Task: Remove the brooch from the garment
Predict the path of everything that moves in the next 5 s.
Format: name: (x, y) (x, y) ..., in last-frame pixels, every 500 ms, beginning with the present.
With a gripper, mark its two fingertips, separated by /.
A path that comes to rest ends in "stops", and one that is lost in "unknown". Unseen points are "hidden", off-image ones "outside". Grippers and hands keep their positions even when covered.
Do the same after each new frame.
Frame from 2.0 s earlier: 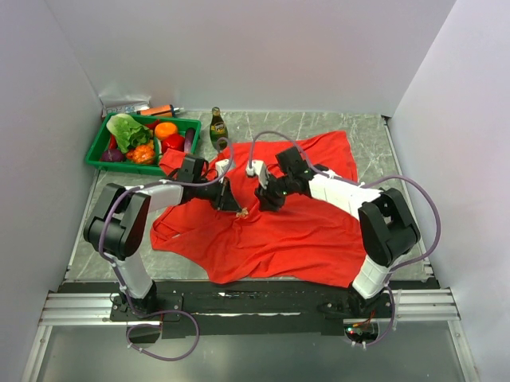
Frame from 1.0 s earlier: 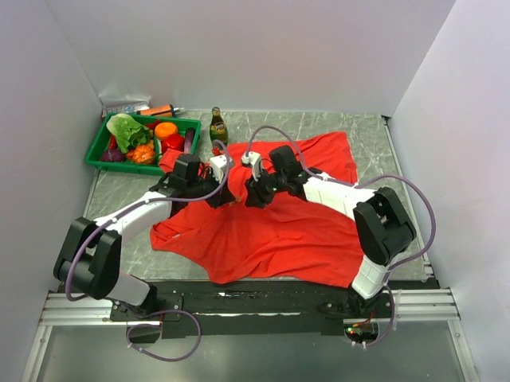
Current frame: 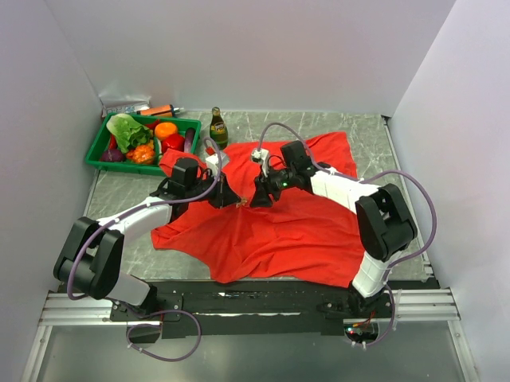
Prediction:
robot's right gripper: (250, 206)/(253, 197) (244, 204)/(246, 195) (244, 207)/(245, 200) (244, 207)/(245, 203) (245, 206)/(245, 204) (244, 201)/(244, 201) (245, 187)/(249, 184) (246, 201)/(249, 194) (244, 205)/(246, 198) (245, 204)/(247, 197) (246, 203)/(247, 194)

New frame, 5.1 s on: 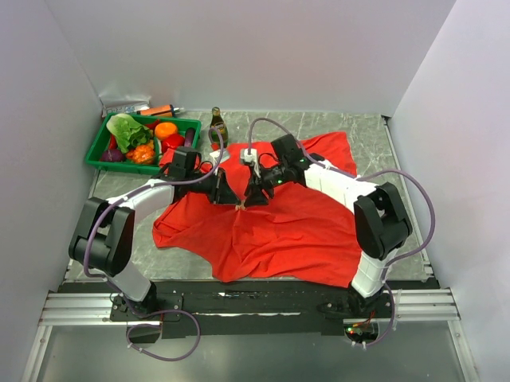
small gold brooch: (240, 206) (239, 206) (239, 206) (240, 207) (240, 207) (238, 207) (237, 204) (235, 199) (237, 200) (227, 197) (215, 186)
robot's left gripper: (241, 202)/(241, 202) (241, 202)/(241, 202) (242, 202)/(242, 202) (242, 202)/(242, 202) (241, 203)/(241, 203) (240, 202)/(240, 202) (239, 201)/(239, 201) (237, 194)/(237, 194) (236, 197)/(236, 197) (230, 192)/(230, 192) (210, 189)/(210, 189)
robot's right gripper: (244, 205)/(244, 196) (242, 208)/(242, 203) (242, 208)/(242, 203) (243, 207)/(243, 203) (243, 208)/(242, 204) (242, 207)/(242, 204) (240, 206)/(240, 204) (237, 205)/(240, 197) (254, 187)/(259, 180) (252, 206)/(255, 198) (264, 218)/(266, 213)

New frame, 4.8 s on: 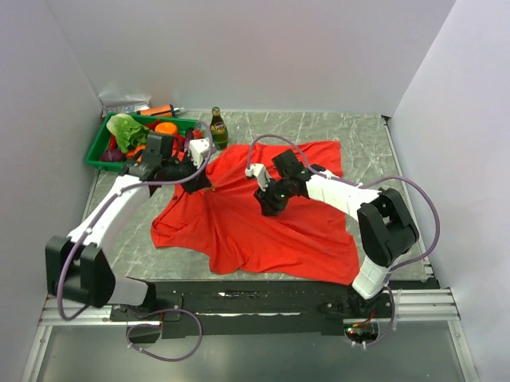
small gold brooch: (210, 189) (226, 182) (236, 185) (240, 189) (240, 191) (239, 193) (249, 197) (250, 190) stops
robot's left gripper: (211, 184)/(211, 184) (225, 178)/(225, 178) (236, 181)/(236, 181) (238, 184)/(238, 184) (239, 185)/(239, 185) (237, 183)/(239, 185) (238, 185)/(243, 189) (240, 192)/(244, 195) (234, 183)/(239, 184) (241, 178)/(244, 180) (248, 186)/(249, 188)
robot's right gripper: (263, 215)/(266, 209) (255, 185)/(258, 180) (244, 183)/(248, 178) (241, 185)/(242, 182) (240, 186)/(240, 185) (241, 190)/(241, 190) (252, 196)/(252, 196) (253, 188)/(253, 188) stops

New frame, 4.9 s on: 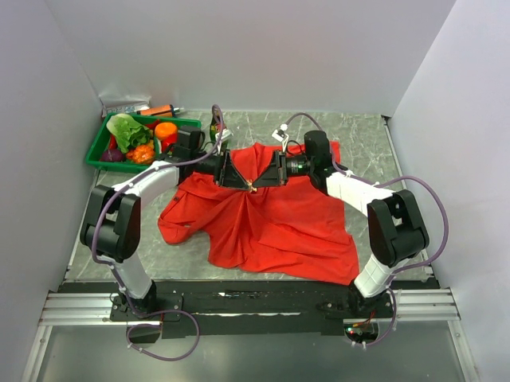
small gold brooch: (250, 187) (251, 187) (252, 187) (253, 184) (250, 187) (249, 186) (226, 180) (219, 171) (218, 155) (230, 143) (241, 157)
robot's left gripper: (248, 185)/(249, 188) (251, 188)/(251, 189) (253, 188)/(254, 189) (252, 185)/(253, 186) (249, 176)/(251, 177) (242, 178)/(245, 179) (221, 171)/(226, 171) (199, 169)/(205, 170) (210, 196)/(218, 197) (195, 158)/(204, 165) (201, 152)/(208, 157)
robot's right gripper: (252, 184)/(252, 184) (253, 185)/(253, 185) (254, 185)/(254, 185) (254, 183)/(254, 183) (252, 185)/(252, 185) (252, 186)/(252, 186) (228, 182)/(228, 182) (219, 170)/(219, 170) (227, 156)/(227, 156) (237, 137)/(237, 137) (245, 154)/(245, 154)

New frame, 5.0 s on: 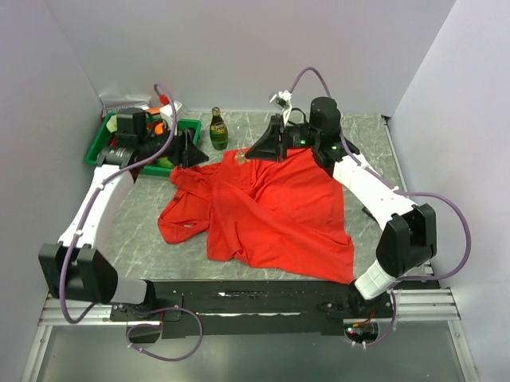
small gold brooch: (241, 158) (240, 162) (241, 170) (241, 172) (241, 173) (241, 172) (241, 169) (240, 168) (238, 168) (243, 169) (290, 172)
robot's left gripper: (201, 152)/(208, 157) (232, 156)/(238, 165) (230, 154)/(234, 170) (232, 167)/(234, 182) (238, 169)/(239, 178) (241, 169)/(241, 175) (246, 169)/(246, 173) (247, 169)/(247, 172) (242, 166)/(245, 181) (220, 173)/(226, 192) (220, 189)/(232, 204)
robot's right gripper: (245, 154)/(245, 154) (244, 159)/(244, 159) (245, 168)/(245, 168) (246, 170)/(246, 170) (246, 170)/(246, 170) (245, 170)/(245, 170) (244, 167)/(244, 167) (244, 167)/(244, 167) (242, 165)/(242, 165) (244, 165)/(244, 165) (285, 163)/(285, 163)

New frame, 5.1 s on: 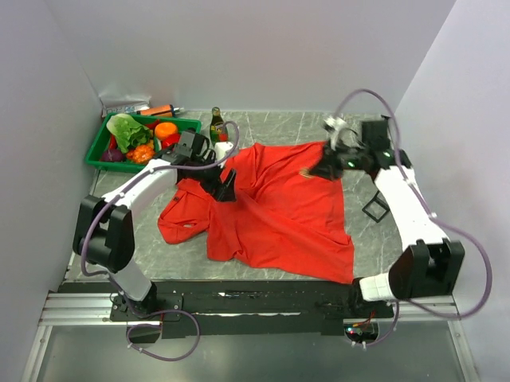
robot's left gripper: (223, 186)/(236, 199) (228, 174)/(243, 185) (228, 174)/(244, 186) (230, 174)/(245, 185) stops
robot's right gripper: (309, 172)/(309, 172) (361, 204)/(361, 204) (377, 203)/(377, 203) (379, 204)/(379, 204) (380, 207)/(380, 207) (378, 211)/(381, 207) (378, 210)/(378, 210) (383, 207)/(383, 207) (383, 206)/(383, 206) (381, 207)/(382, 206) (374, 210)/(378, 206)

